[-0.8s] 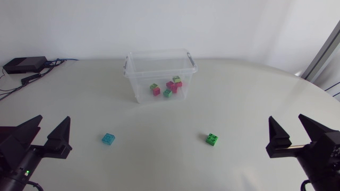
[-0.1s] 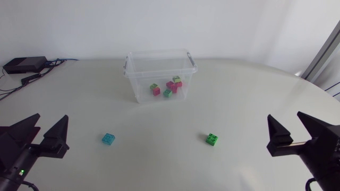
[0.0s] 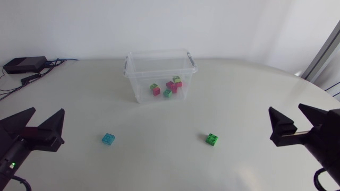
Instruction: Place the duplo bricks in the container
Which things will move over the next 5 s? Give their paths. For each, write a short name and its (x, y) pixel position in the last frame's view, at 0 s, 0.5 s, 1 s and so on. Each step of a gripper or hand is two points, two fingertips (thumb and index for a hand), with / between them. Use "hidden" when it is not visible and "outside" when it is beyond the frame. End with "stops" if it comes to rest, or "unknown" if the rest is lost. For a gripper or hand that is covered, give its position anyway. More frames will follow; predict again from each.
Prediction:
blue duplo brick: (108, 139) (108, 139) (110, 139) (116, 162) (118, 170) (117, 167) (108, 140) (104, 133) (104, 133) (102, 119) (109, 60)
green duplo brick: (211, 139) (211, 139) (211, 139) (211, 139) (211, 139) (212, 137) (211, 123) (199, 85) (190, 51) (177, 50) (180, 85)
clear plastic stick: hidden (33, 184) (70, 157) (82, 169) (88, 181) (90, 183) (65, 163) (12, 179) hidden hidden hidden
human hand: outside outside (54, 163)/(55, 168) (54, 177)/(55, 182) (55, 185)/(57, 188) (56, 185)/(59, 188) (53, 172)/(55, 178) outside outside outside outside
robot's left gripper: (38, 111)/(68, 113) (58, 112)/(83, 114) (82, 123)/(103, 130) (101, 129)/(117, 140) (114, 138)/(123, 158) (113, 153)/(118, 177) (108, 145)/(113, 166) (97, 128)/(107, 142) (104, 132)/(109, 141) (105, 118)/(107, 123) (111, 61)/(116, 64)
robot's right gripper: (265, 111)/(296, 108) (256, 98)/(283, 97) (239, 111)/(263, 107) (219, 133)/(236, 121) (209, 143)/(221, 129) (209, 146)/(214, 138) (209, 128)/(213, 122) (197, 90)/(202, 85) (185, 55)/(192, 52) (174, 52)/(180, 50) (167, 61)/(181, 56)

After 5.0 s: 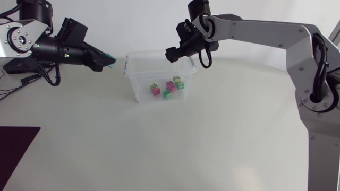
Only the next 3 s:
blue duplo brick: (109, 60) (128, 75) (146, 89) (148, 92) stops
robot's left gripper: (111, 61)/(116, 64) (136, 49)/(141, 50) (129, 54)/(144, 58) (104, 47)/(124, 54) (57, 49)/(86, 56) (6, 64)/(44, 69) (24, 96)/(58, 100)
robot's right gripper: (167, 61)/(181, 56) (186, 68)/(206, 60) (212, 93)/(235, 81) (247, 94)/(276, 83) (270, 107)/(303, 98) (276, 114)/(312, 107) (270, 118)/(303, 114)

